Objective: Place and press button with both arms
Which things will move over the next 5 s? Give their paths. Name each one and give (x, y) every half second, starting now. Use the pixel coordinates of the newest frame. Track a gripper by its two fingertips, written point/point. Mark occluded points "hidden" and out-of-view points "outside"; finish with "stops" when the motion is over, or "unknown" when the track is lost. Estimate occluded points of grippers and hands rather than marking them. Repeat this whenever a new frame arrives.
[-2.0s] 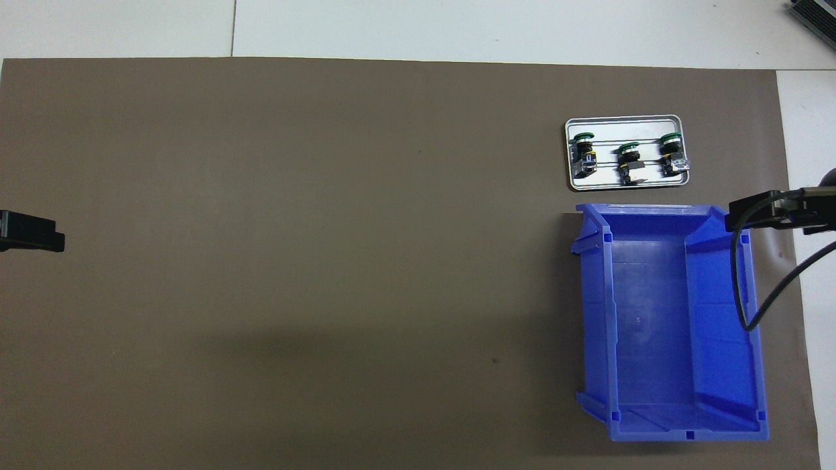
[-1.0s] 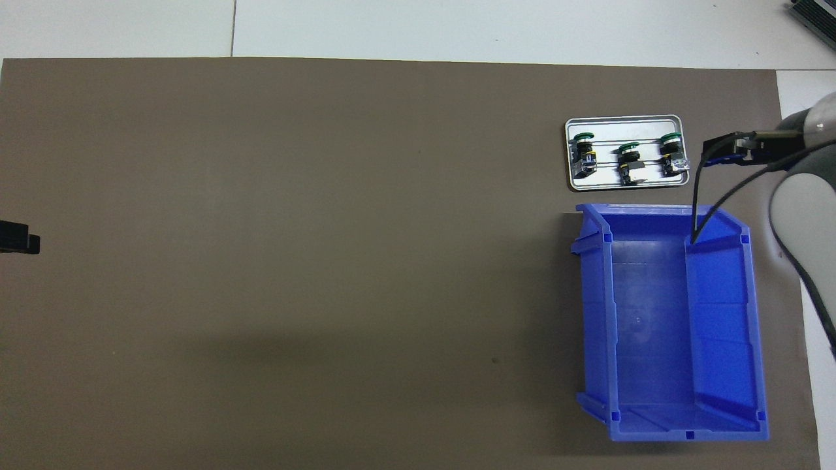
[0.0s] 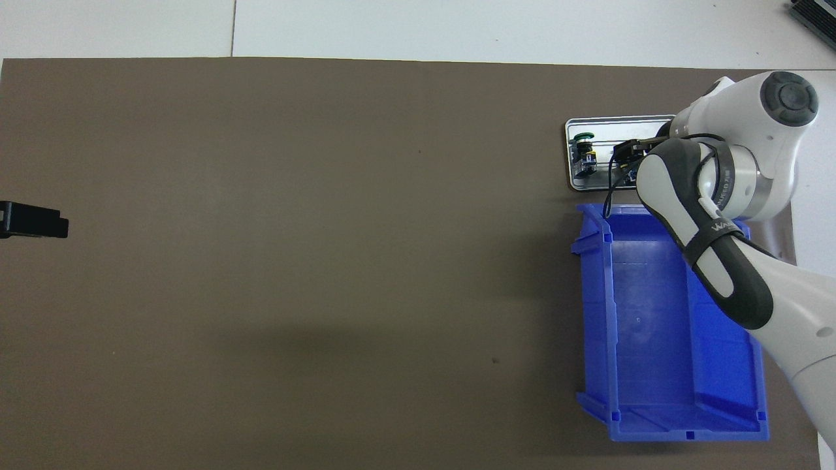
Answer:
green push button: (631, 164) (631, 164) (639, 147) (626, 132) (530, 147) hidden hidden hidden hidden hidden (351, 243)
robot's left gripper: (56, 227)/outside (80, 183)/(8, 180) (70, 190)/outside (66, 193)/outside (66, 193)/outside (59, 193)/outside (49, 197)/outside (49, 198)/outside (49, 198)/outside (49, 195)/outside (135, 183)/(84, 159)
robot's right gripper: (664, 155)/(620, 158) (649, 164)/(622, 166) (647, 154)/(628, 156) (645, 127)/(624, 120) (540, 145)/(523, 128) (428, 200)/(420, 177) (363, 239)/(359, 218) (350, 247)/(347, 227) (351, 255)/(348, 228) (374, 238)/(356, 190) (529, 174)/(487, 133)

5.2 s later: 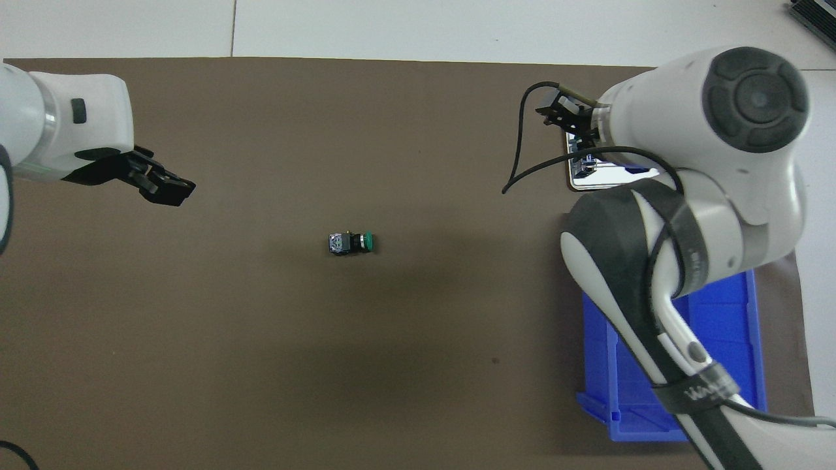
robot's left gripper: (185, 186)/(145, 157) (277, 197)/(257, 165) (325, 213)/(317, 182) (345, 221)/(342, 192) (347, 236)/(346, 205) (338, 246)/(338, 204) (350, 256)/(351, 216) (351, 251)/(351, 211) (352, 250)/(352, 213) (362, 253)/(362, 217) (363, 253)/(363, 221)
robot's right gripper: (603, 153)/(553, 120) (760, 160)/(689, 141) (829, 224)/(746, 219) (810, 226)/(733, 221) (805, 231)/(728, 226) stops

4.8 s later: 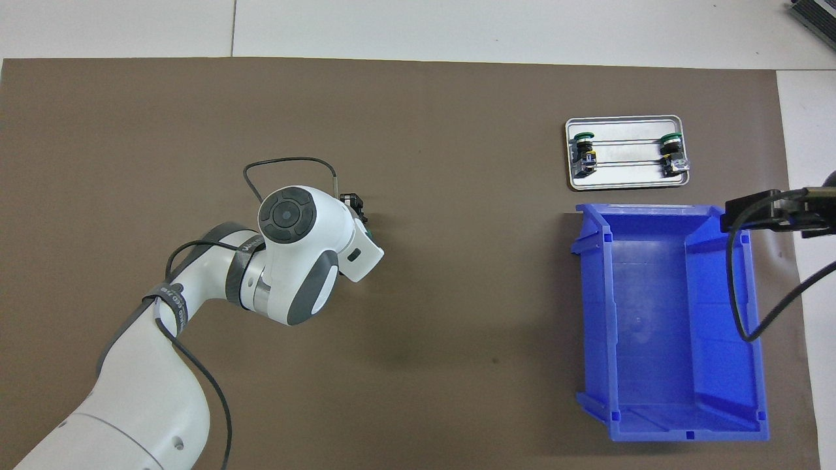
green push button: hidden (351, 243) (351, 242) (350, 239) (313, 221) (282, 209) (278, 201) (288, 196) (298, 195) (308, 195) (303, 190)
robot's left gripper: (363, 253)/(363, 219) (363, 252)/(363, 224) (361, 245)/(361, 229) (360, 245)/(361, 229) (321, 227)/(322, 211) (285, 217)/(287, 200) (283, 210)/(282, 192) (300, 196)/(297, 179) (320, 187)/(314, 171) (320, 199)/(314, 184) (311, 197)/(304, 182)

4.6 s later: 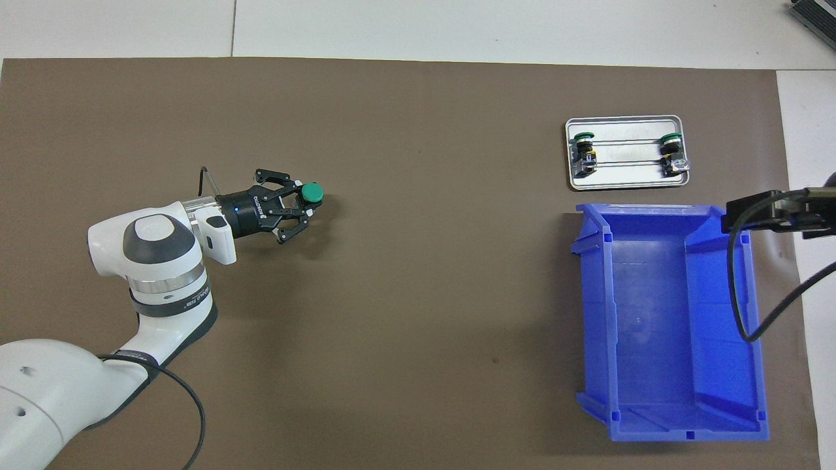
green push button: (311, 195) (301, 188) (291, 182) (294, 178) (325, 178) (330, 180) (325, 182) (320, 183) stops
robot's left gripper: (319, 199)/(313, 184) (312, 197)/(305, 182) (298, 187)/(291, 171) (304, 180)/(297, 164) (338, 181)/(331, 166) (337, 182)/(330, 166) (332, 183)/(325, 167) (329, 184)/(322, 169) (323, 185)/(316, 170) stops

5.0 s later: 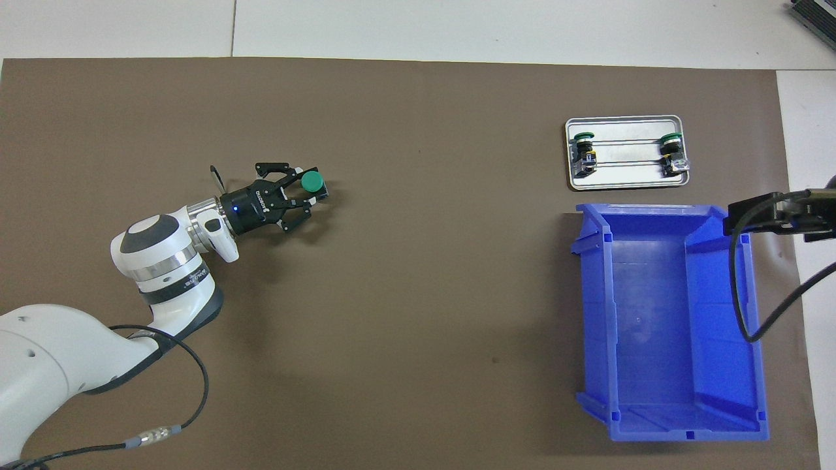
robot's left gripper: (323, 187)/(315, 168) (323, 196)/(309, 166) (320, 197)/(305, 167) (306, 201)/(291, 169) (224, 212)/(215, 179) (126, 185)/(114, 150) (159, 197)/(129, 177) (249, 188)/(212, 186) (259, 178)/(256, 178) (291, 175)/(290, 175) (304, 172)/(303, 172)

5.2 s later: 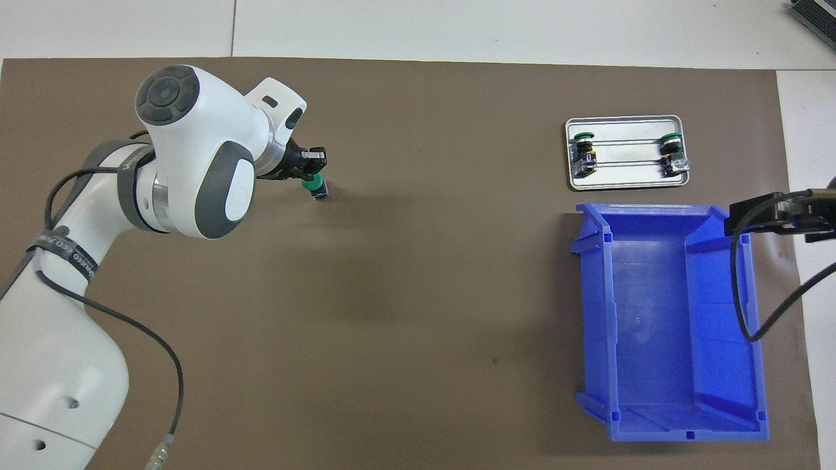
robot's left gripper: (309, 173)/(309, 173) (313, 176)/(313, 176) (313, 174)/(313, 175) (313, 175)/(312, 175) (307, 175)/(306, 175) (281, 172)/(281, 172) (188, 176)/(187, 176) (117, 191)/(114, 192) (138, 237)/(100, 241) (147, 232)/(86, 238) (147, 229)/(84, 236)

